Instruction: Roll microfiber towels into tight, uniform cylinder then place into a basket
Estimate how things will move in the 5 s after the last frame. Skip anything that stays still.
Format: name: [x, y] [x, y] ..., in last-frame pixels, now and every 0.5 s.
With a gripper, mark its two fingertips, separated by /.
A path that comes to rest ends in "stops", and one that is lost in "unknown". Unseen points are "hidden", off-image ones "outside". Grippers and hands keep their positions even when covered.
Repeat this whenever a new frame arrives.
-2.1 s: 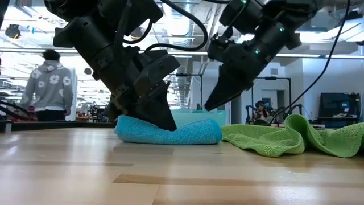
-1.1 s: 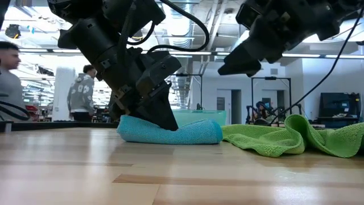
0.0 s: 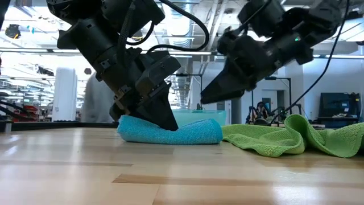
blue microfiber towel: [170, 131] [171, 132] [172, 131] [174, 130] [175, 130] [175, 130] [175, 130] [175, 130] [175, 130] [176, 132] [178, 126]
robot's left gripper: [165, 144]/[172, 144] [165, 144]/[172, 143] [169, 140]/[176, 140] [148, 105]/[152, 104] [139, 34]/[140, 26] [142, 77]/[148, 70] [144, 115]/[152, 111] [134, 80]/[138, 73] [147, 113]/[154, 106] [142, 141]/[149, 138] [157, 138]/[159, 137]
robot's right gripper: [201, 95]/[201, 101] [191, 130]/[192, 135] [202, 144]/[201, 146] stops

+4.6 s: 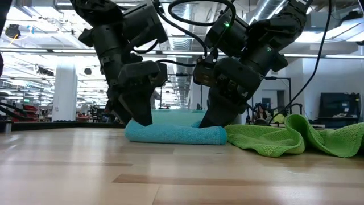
blue microfiber towel: [176, 133] [178, 125] [181, 116] [182, 107] [182, 92] [184, 97] [184, 116] [184, 122] stops
robot's left gripper: [142, 144]/[149, 141] [158, 138]/[159, 137] [156, 124]/[156, 124] [165, 107]/[166, 107] [166, 88]/[166, 88] [170, 90]/[171, 90] [168, 112]/[169, 112] [167, 115]/[168, 115] [164, 106]/[169, 106] [166, 88]/[170, 87] [170, 86]/[174, 85]
robot's right gripper: [204, 147]/[204, 148] [202, 146]/[202, 146] [199, 132]/[199, 132] [198, 101]/[198, 102] [193, 84]/[194, 84] [196, 92]/[197, 92] [196, 112]/[196, 112] [196, 115]/[196, 115] [200, 118]/[201, 118] [202, 119]/[205, 119] [208, 101]/[211, 101]

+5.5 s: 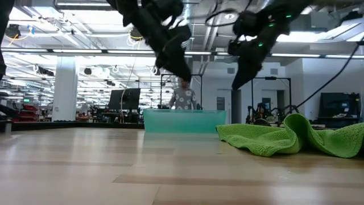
green microfiber towel: [299, 138] [299, 138] [299, 138] [280, 143] [203, 145] stops
robot's left gripper: [188, 79]/[191, 77] [229, 87]/[234, 85] [242, 131]/[248, 131] [190, 152]/[192, 155] [113, 132]/[112, 137] [126, 126]/[125, 130] [123, 66]/[122, 69] [150, 81]/[150, 80] [153, 68]/[152, 63] [153, 68]/[154, 63] [138, 87]/[142, 78]
robot's right gripper: [232, 87]/[233, 89] [243, 72]/[242, 75] [250, 61]/[248, 63] [253, 66]/[251, 68] [254, 66]/[252, 68] [253, 66]/[252, 68] [259, 72]/[258, 74] [259, 72]/[258, 74] [259, 71]/[258, 74] [284, 89]/[283, 92] [306, 120]/[308, 121]

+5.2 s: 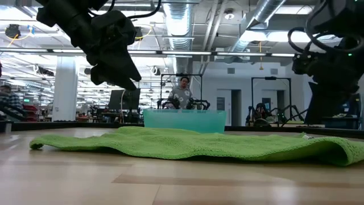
robot's left gripper: [137, 89]/[141, 80] [136, 89]/[140, 80] [133, 93]/[136, 85] [125, 99]/[129, 94] [117, 106]/[124, 103] [122, 119]/[130, 115] [124, 135]/[133, 132] [148, 110]/[148, 110] [146, 108]/[146, 108] [125, 121]/[133, 120] [122, 136]/[132, 136]
robot's right gripper: [306, 123]/[309, 124] [293, 119]/[297, 120] [295, 130]/[300, 131] [296, 137]/[300, 139] [296, 138]/[300, 139] stops

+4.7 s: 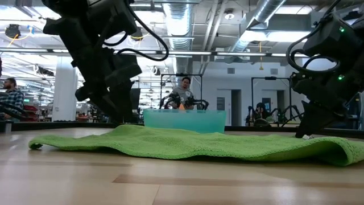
green microfiber towel: [202, 145] [202, 145] [202, 143] [193, 134] [195, 142] [193, 139] [189, 133] [191, 136] [193, 140] [195, 143] [195, 144]
robot's left gripper: [124, 122]/[133, 121] [127, 136]/[137, 136] [151, 125]/[152, 125] [171, 84]/[171, 84] [123, 146]/[123, 146] [141, 136]/[137, 141] [162, 91]/[155, 97] [137, 78]/[130, 84] [169, 72]/[165, 70] [170, 91]/[163, 86] [165, 118]/[157, 120]

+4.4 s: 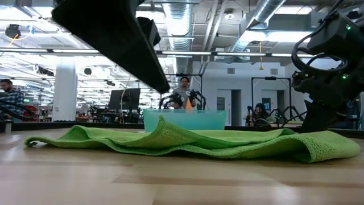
green microfiber towel: [195, 143] [195, 143] [195, 144] [195, 144] [195, 144] [193, 138] [181, 121] [169, 108] [181, 93] [205, 73] [198, 48]
robot's left gripper: [170, 88]/[164, 84] [161, 119]/[153, 122] [173, 135]/[166, 141] [178, 151]/[172, 160] [178, 151]/[177, 153] [185, 123]/[185, 123] [162, 42]/[162, 42] [141, 11]/[141, 11] outside outside outside
robot's right gripper: [302, 140]/[302, 140] [303, 140]/[303, 141] [303, 141]/[303, 141] [303, 141]/[304, 141] [303, 141]/[304, 141] [302, 140]/[302, 140] [297, 111]/[297, 111] [293, 68]/[292, 68] [298, 9]/[298, 9] outside outside

